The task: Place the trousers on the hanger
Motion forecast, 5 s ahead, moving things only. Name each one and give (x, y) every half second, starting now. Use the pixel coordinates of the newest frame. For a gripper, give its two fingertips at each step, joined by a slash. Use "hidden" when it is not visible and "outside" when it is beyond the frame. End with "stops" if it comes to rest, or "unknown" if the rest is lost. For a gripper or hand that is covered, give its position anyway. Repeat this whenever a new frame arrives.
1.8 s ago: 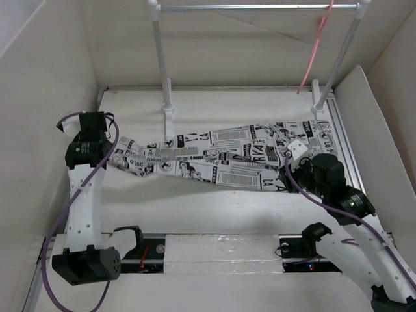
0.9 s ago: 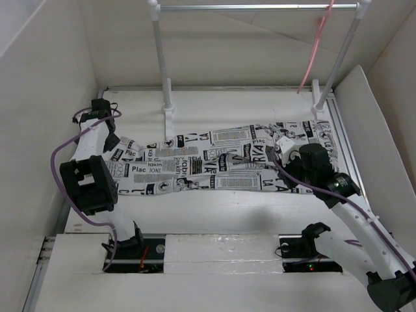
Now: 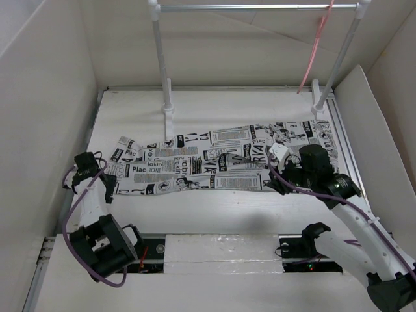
newspaper-print trousers: (234, 160) (234, 160) (234, 160) (234, 160) (234, 160) (235, 161) (235, 161) (235, 160) (236, 156) (233, 152) (235, 149)
robot's left gripper: (111, 198)/(113, 187) (116, 195)/(116, 193) (99, 160)/(100, 158) (125, 174)/(128, 166) (131, 170)/(137, 160) (130, 180)/(135, 170) (126, 201)/(130, 188) (121, 198)/(125, 185) (117, 183)/(118, 181) (97, 158)/(98, 156) (106, 157)/(108, 156)
robot's right gripper: (266, 184)/(270, 178) (266, 182)/(270, 176) (271, 182)/(275, 178) (311, 179)/(318, 179) (334, 189)/(344, 196) (337, 191)/(337, 191) (336, 190)/(336, 190) (334, 187)/(334, 187) (337, 172)/(337, 172) (346, 155)/(346, 155) (343, 138)/(343, 138)

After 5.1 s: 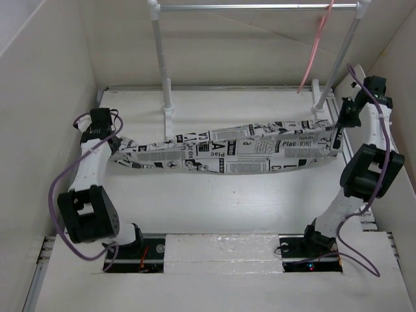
newspaper-print trousers: (237, 148) (232, 146) (229, 144) (228, 145) (227, 154) (229, 173) (229, 172) (228, 169) (243, 165) (240, 164) (219, 164)
robot's left gripper: (111, 151)/(112, 150) (106, 139)/(123, 124) (116, 168)/(130, 150) (129, 163)/(130, 161) (116, 169)/(118, 168) (103, 169)/(118, 152) (189, 152)/(190, 152) (218, 176)/(220, 176) (253, 199)/(254, 199) (267, 208)/(269, 208) (194, 140)/(196, 139)
robot's right gripper: (340, 127)/(340, 127) (330, 110)/(344, 112) (321, 143)/(332, 146) (317, 150)/(321, 153) (321, 163)/(321, 163) (330, 179)/(344, 187) (332, 179)/(335, 182) (332, 139)/(332, 139) (328, 132)/(328, 132) (320, 117)/(320, 117) (254, 122)/(254, 122)

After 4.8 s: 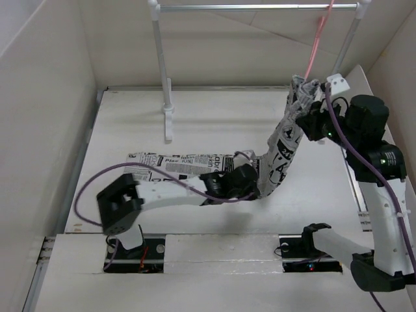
newspaper-print trousers: (237, 161) (200, 168) (186, 173) (186, 174) (190, 175) (189, 177) stops
robot's left gripper: (258, 193)/(260, 193) (152, 131)/(154, 130) (130, 146)/(145, 133) (145, 159)/(158, 148) (137, 178)/(147, 164) (147, 168)/(155, 154) (139, 179)/(149, 165) (142, 146)/(144, 144) (190, 119)/(192, 119) (238, 168)/(240, 168) (239, 175)/(242, 176)
robot's right gripper: (298, 118)/(298, 118) (202, 124)/(202, 124) (168, 178)/(173, 171) (236, 184)/(236, 184) (253, 187)/(253, 187) (220, 156)/(220, 156) (225, 160)/(225, 160) (236, 172)/(236, 172) (246, 135)/(248, 133) (323, 54)/(341, 48) (302, 67)/(312, 67)

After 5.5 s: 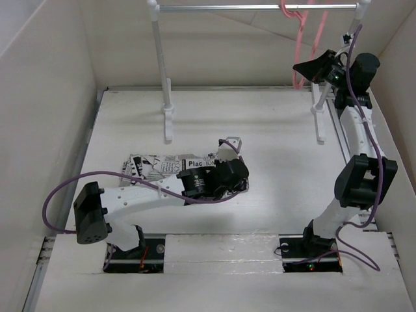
pink plastic hanger: (307, 36) (288, 42) (271, 76) (252, 130) (248, 142) (248, 142) (245, 140) (254, 135) (253, 138) (249, 149) (244, 162)
robot's left gripper: (239, 176)/(243, 176) (246, 151)/(261, 151) (250, 127)/(268, 123) (246, 137)/(262, 130) (216, 170)/(229, 162) (207, 176)/(219, 168) (204, 176)/(217, 168) (230, 164)/(246, 155) (245, 159)/(259, 152) (250, 154)/(252, 153) (241, 170)/(243, 169)
robot's right gripper: (295, 65)/(296, 65) (297, 72)/(298, 71) (293, 98)/(293, 98) (282, 127)/(282, 127) (248, 173)/(255, 167) (248, 178)/(255, 173) (251, 169)/(251, 169) (267, 164)/(268, 163) (263, 172)/(264, 171) (262, 185)/(268, 181) (260, 174)/(260, 174)

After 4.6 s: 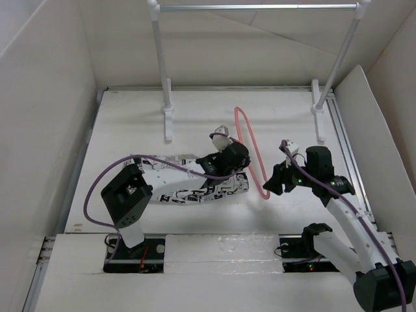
newspaper-print trousers: (187, 177) (187, 177) (187, 177) (185, 177) (189, 177) (198, 175) (205, 175) (222, 174) (227, 174) (228, 173) (234, 170)
pink plastic hanger: (248, 153) (243, 165) (237, 168) (235, 167) (234, 167) (235, 168) (234, 168) (226, 171) (221, 172) (224, 165) (232, 157)
robot's left gripper: (247, 157)/(249, 156) (241, 170)/(243, 169) (231, 177)/(233, 176) (230, 173)/(232, 172) (228, 172)/(230, 171) (229, 174)/(231, 173) (229, 173)/(230, 172) (218, 177)/(220, 177) (215, 175)/(218, 174) (216, 175)/(218, 175) (233, 157)/(235, 157)
robot's right gripper: (263, 185)/(270, 180) (254, 175)/(256, 174) (235, 182)/(239, 180) (242, 166)/(248, 163) (240, 172)/(240, 172) (252, 168)/(252, 168) (261, 172)/(261, 172) (288, 159)/(288, 159) (288, 162)/(288, 162) (285, 165)/(289, 165) (263, 161)/(274, 153)

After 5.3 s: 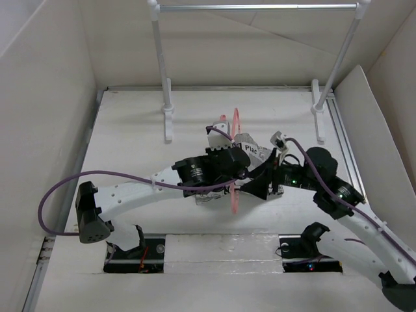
newspaper-print trousers: (237, 170) (233, 168) (230, 137) (255, 120) (285, 91) (300, 82) (313, 83) (315, 86) (318, 97) (315, 91) (308, 78)
pink plastic hanger: (233, 157) (231, 153) (230, 120) (255, 96) (292, 59) (312, 46) (328, 43) (333, 48) (336, 54) (330, 50) (322, 45)
robot's left gripper: (232, 157)/(235, 157) (231, 152)/(234, 152) (228, 131)/(231, 130) (223, 106)/(241, 102) (204, 143)/(219, 139) (196, 162)/(210, 158) (202, 163)/(217, 159) (202, 163)/(219, 158) (192, 160)/(217, 153) (185, 165)/(209, 158) (185, 166)/(209, 159)
robot's right gripper: (240, 186)/(246, 174) (220, 180)/(224, 176) (218, 162)/(219, 161) (240, 128)/(241, 128) (273, 79)/(274, 81) (292, 59)/(292, 61) (310, 55)/(310, 57) (313, 54)/(313, 59) (335, 48)/(340, 57) (318, 88)/(336, 89) (294, 117)/(315, 113)

